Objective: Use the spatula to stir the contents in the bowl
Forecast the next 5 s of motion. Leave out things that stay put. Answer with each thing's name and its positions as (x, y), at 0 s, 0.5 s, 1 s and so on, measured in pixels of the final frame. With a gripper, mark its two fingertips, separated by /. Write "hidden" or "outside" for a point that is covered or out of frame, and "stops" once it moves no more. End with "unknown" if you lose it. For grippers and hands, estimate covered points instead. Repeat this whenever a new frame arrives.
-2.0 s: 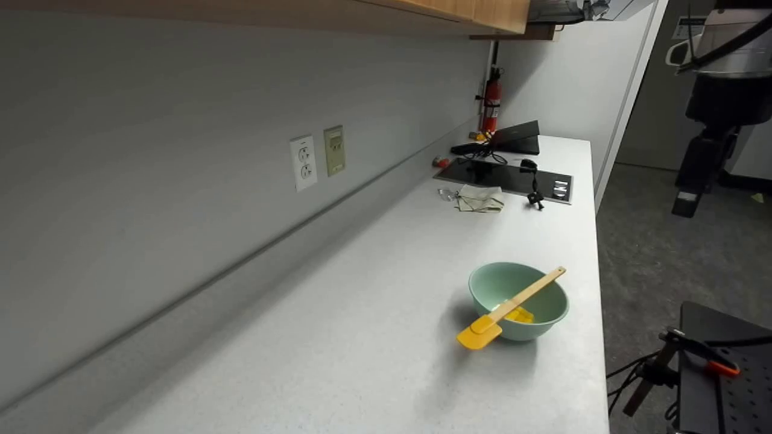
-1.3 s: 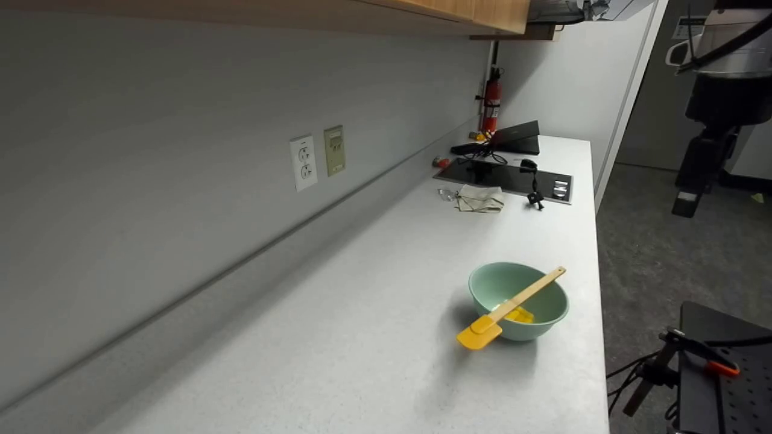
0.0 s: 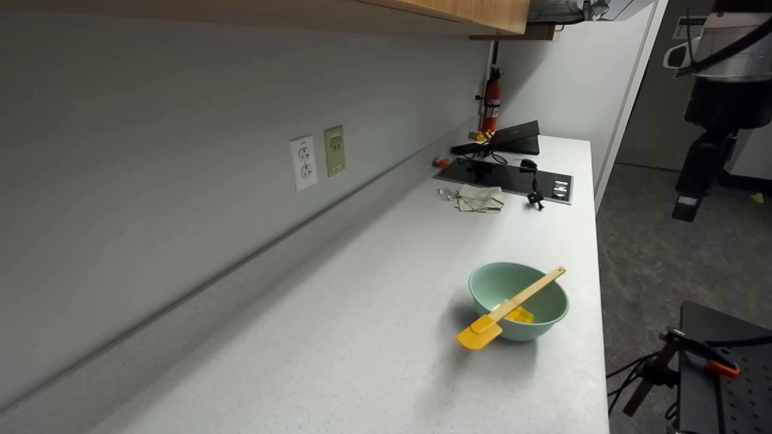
gripper: (699, 193)/(683, 216) (671, 198)/(667, 225) (656, 201)/(655, 229) (633, 209)/(641, 237) (615, 215)/(633, 243) (601, 219)/(619, 249) (572, 230)/(589, 263) (565, 235)/(588, 268) (556, 246)/(586, 279) (554, 252)/(584, 286) (539, 258)/(570, 293)

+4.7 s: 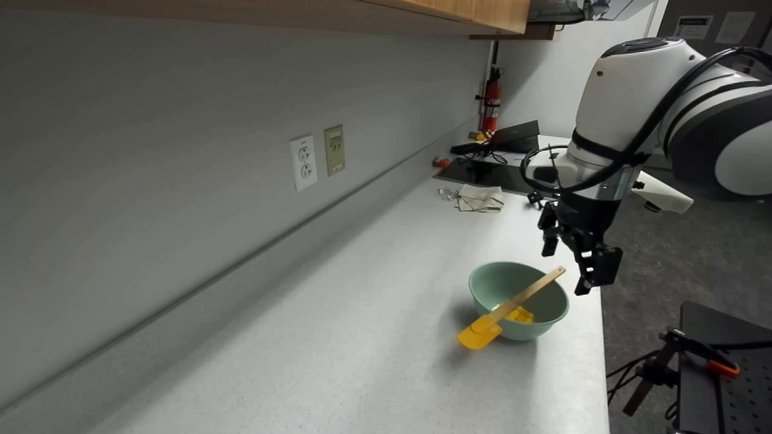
yellow spatula with wooden handle: (510, 307) (510, 307) (510, 307) (510, 307) (510, 307) (510, 307) (500, 295) (495, 284) (526, 265) (566, 243) (563, 248)
gripper: (548, 257)/(580, 292) (534, 260)/(566, 293) (534, 261)/(565, 294) (524, 260)/(554, 293) (522, 266)/(551, 299) (525, 278)/(545, 302) (532, 292)/(537, 299) (527, 286)/(532, 292) (567, 257)/(574, 263) (596, 225)/(604, 231) (583, 224)/(591, 230)

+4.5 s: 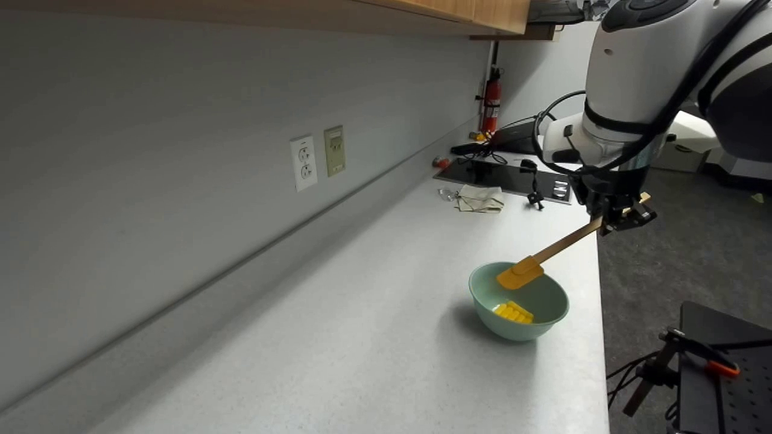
yellow spatula with wooden handle: (568, 241) (562, 248) (556, 255) (551, 260) (566, 256) (550, 257) stops
gripper: (595, 224)/(603, 230) (583, 225)/(590, 231) (576, 234)/(584, 239) (570, 242)/(577, 247) (583, 232)/(591, 237) (572, 233)/(580, 238) (549, 240)/(556, 245) (564, 238)/(572, 243) (562, 242)/(570, 247) (560, 237)/(569, 242) (564, 229)/(573, 234)

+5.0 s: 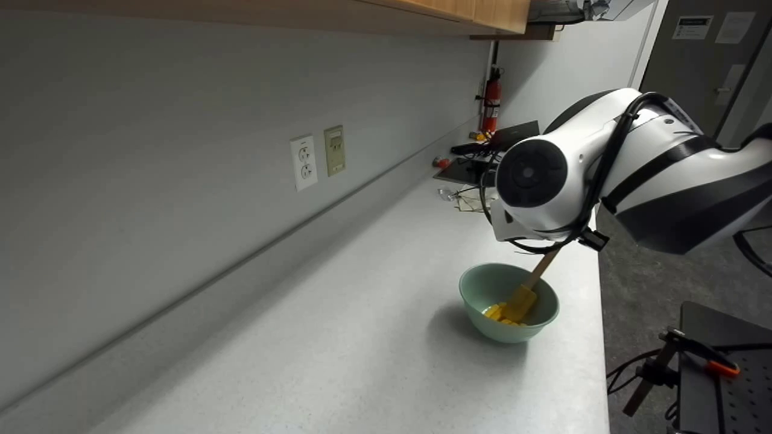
yellow spatula with wooden handle: (548, 259) (533, 251) (548, 268) (539, 264) (531, 260) (531, 261) (532, 262) (529, 264) (530, 267) (539, 259) (538, 256)
gripper: (564, 229)/(573, 234) (549, 228)/(556, 233) (563, 243)/(572, 248) (557, 231)/(565, 236) (550, 230)/(558, 234) (548, 239)/(556, 244) (555, 226)/(563, 231) (552, 229)/(559, 234) (548, 238)/(555, 244) (565, 232)/(573, 238) (559, 213)/(566, 218)

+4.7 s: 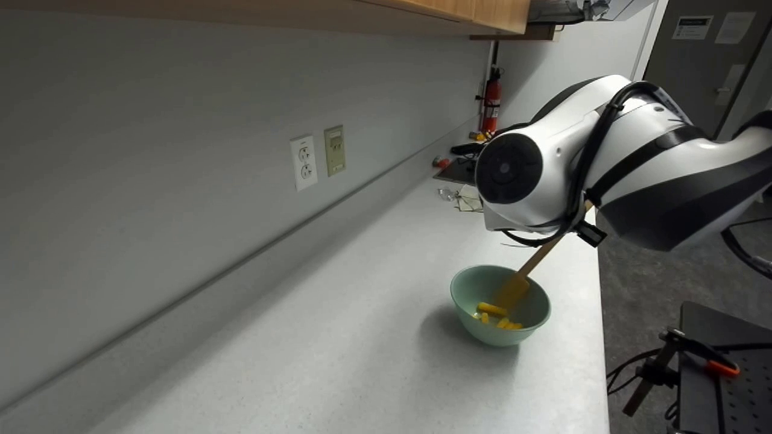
yellow spatula with wooden handle: (543, 251) (534, 261) (526, 271) (534, 269) (541, 267) (539, 261) (537, 256) (534, 253) (530, 257) (527, 260) (526, 264)
gripper: (567, 221)/(575, 226) (553, 213)/(561, 218) (550, 239)/(558, 244) (547, 232)/(554, 237) (566, 234)/(574, 239) (556, 236)/(564, 242) (550, 237)/(558, 243) (564, 214)/(572, 219) (567, 215)/(575, 221) (554, 227)/(562, 232) (544, 235)/(551, 241)

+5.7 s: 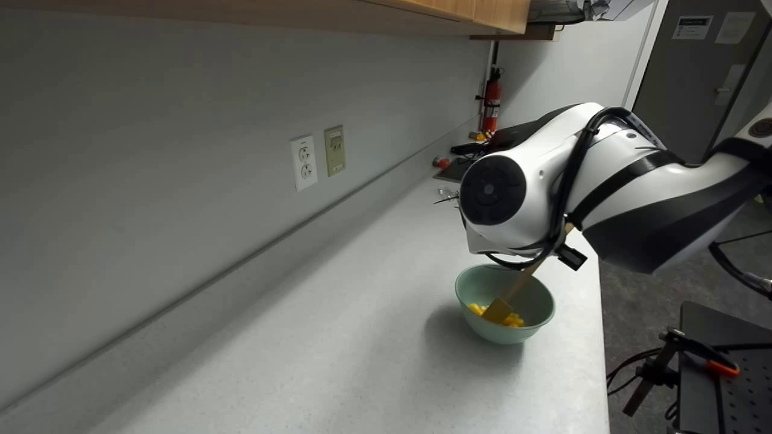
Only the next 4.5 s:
yellow spatula with wooden handle: (528, 271) (525, 263) (530, 255) (534, 254) (531, 257) (526, 262) (527, 267) (530, 260) (528, 247) (525, 247)
gripper: (547, 244)/(555, 250) (545, 231)/(553, 236) (552, 220)/(560, 226) (558, 217)/(566, 222) (554, 223)/(562, 228) (541, 233)/(548, 239) (551, 238)/(559, 243) (552, 230)/(559, 235) (549, 214)/(557, 220) (549, 214)/(557, 220)

